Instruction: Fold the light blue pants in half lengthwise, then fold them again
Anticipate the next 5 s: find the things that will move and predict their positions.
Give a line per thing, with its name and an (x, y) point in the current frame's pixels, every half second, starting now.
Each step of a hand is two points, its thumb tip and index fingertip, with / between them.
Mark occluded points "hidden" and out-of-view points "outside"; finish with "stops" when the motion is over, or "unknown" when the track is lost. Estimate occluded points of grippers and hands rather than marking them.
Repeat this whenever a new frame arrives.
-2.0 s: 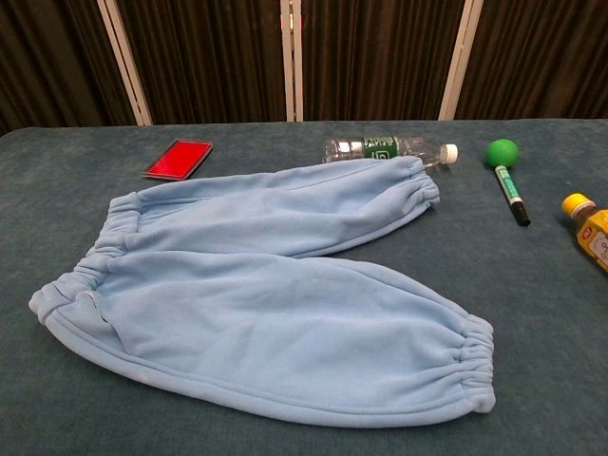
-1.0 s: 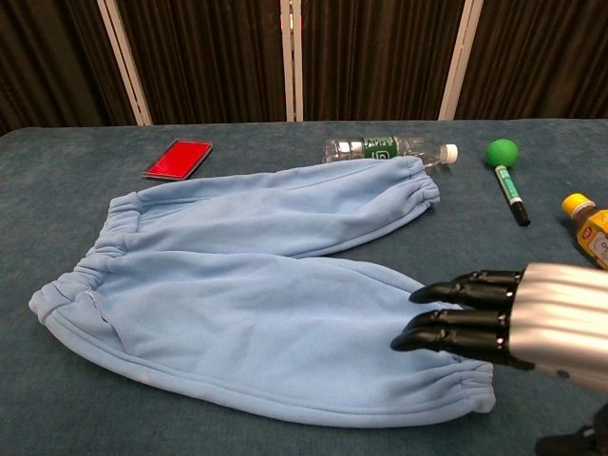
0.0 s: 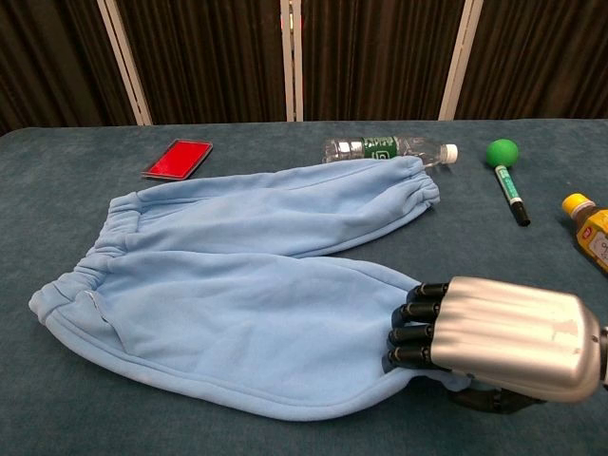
light blue pants: (264, 287) (264, 282) (264, 277) (265, 274) (264, 271) (260, 276) (249, 333) (243, 300) (217, 262) (198, 255) (196, 256)
left robot hand: outside outside (0, 315)/(48, 248) (40, 334)/(93, 270) (60, 324)/(92, 292) (40, 331)/(67, 304) (0, 404)/(9, 367) (0, 359)/(13, 321) (3, 274)/(29, 234) (11, 253)/(40, 215) (25, 251)/(55, 202)
right robot hand: (450, 395)/(385, 369) (427, 356)/(391, 331) (419, 331)/(392, 306) (419, 322)/(393, 298) (429, 320)/(402, 295) (448, 336)/(419, 306) (465, 403)/(421, 369) (425, 314)/(389, 283) (354, 203)/(327, 175) (312, 194)/(289, 174) (320, 213)/(260, 139)

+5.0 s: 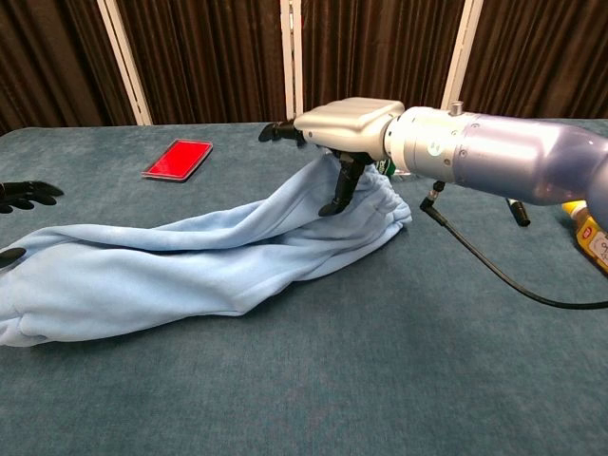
light blue pants: (196, 256) (196, 250) (196, 247) (196, 246) (196, 246) (196, 246) (197, 247) (201, 246) (203, 244) (203, 249) (177, 259)
left robot hand: (25, 251)/(55, 202) (14, 234)/(46, 182) (2, 221)/(32, 164) (0, 231)/(23, 170) (0, 277)/(47, 210) (3, 319)/(87, 239) (11, 345)/(108, 250) (34, 329)/(124, 247) (45, 313)/(125, 244) (48, 315)/(109, 264) (25, 315)/(87, 265)
right robot hand: (320, 213)/(260, 139) (335, 161)/(279, 65) (423, 141)/(366, 25) (520, 162)/(460, 33) outside outside outside outside outside outside outside

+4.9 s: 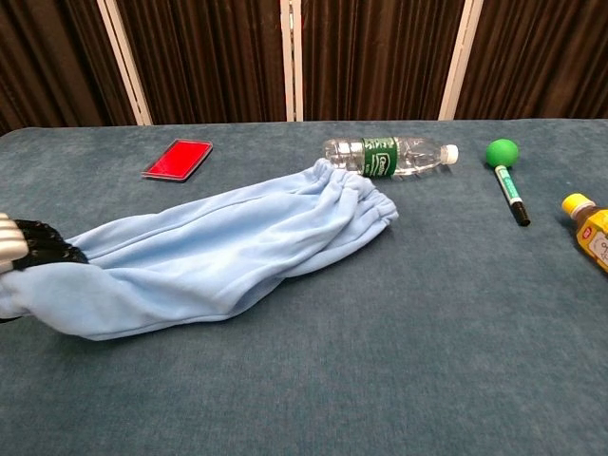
light blue pants: (187, 255) (138, 275) (118, 282) (148, 257) (175, 248) (184, 237) (184, 235) (184, 235) (187, 245) (187, 242) (186, 239)
left robot hand: (25, 315)/(87, 265) outside outside (84, 210)/(155, 166) (147, 207)/(231, 141) (211, 164)/(273, 66) (172, 142)/(220, 52) (177, 148)/(230, 117) (210, 193)/(261, 180) (209, 174)/(261, 141) (124, 147)/(160, 48)

